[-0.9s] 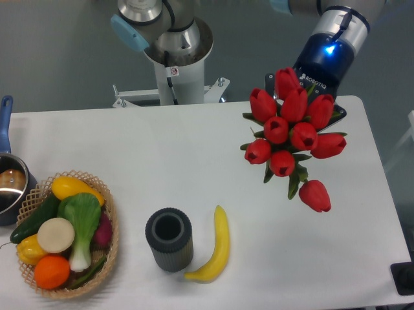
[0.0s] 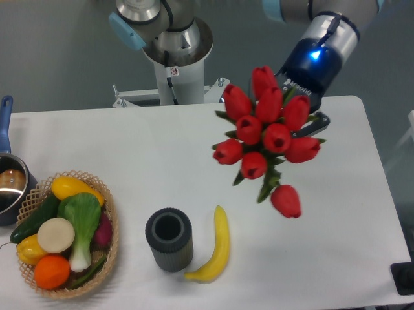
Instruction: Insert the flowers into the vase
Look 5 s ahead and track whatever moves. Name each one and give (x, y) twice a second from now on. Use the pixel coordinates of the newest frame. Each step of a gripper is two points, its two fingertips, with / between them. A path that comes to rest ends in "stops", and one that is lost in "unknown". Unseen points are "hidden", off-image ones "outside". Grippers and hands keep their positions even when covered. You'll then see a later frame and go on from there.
red tulip bouquet: (267, 136) (228, 146) (190, 155) (151, 165) (156, 179) (158, 193) (157, 206) (166, 217) (179, 226) (178, 230) (174, 234)
gripper: (265, 156)/(249, 147) (227, 177)/(214, 167) (176, 191)/(165, 179) (160, 192)/(151, 180) (164, 209)/(155, 196) (163, 212)/(155, 199) (156, 222)/(148, 209) (163, 230)/(155, 217) (179, 235)/(171, 223) (177, 237)/(168, 223) (173, 240)/(164, 226)

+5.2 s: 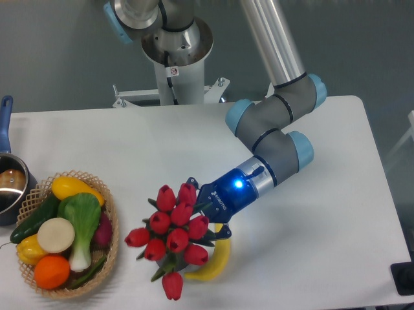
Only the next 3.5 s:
red tulip bouquet: (172, 236) (166, 233) (165, 231) (165, 229) (160, 223) (163, 227) stops
gripper: (173, 242)/(164, 228) (179, 246)/(163, 222) (185, 250)/(162, 215) (193, 243)/(165, 205) (195, 225)/(166, 193) (204, 182)/(173, 159) (266, 139)/(226, 131) (273, 127)/(240, 113)

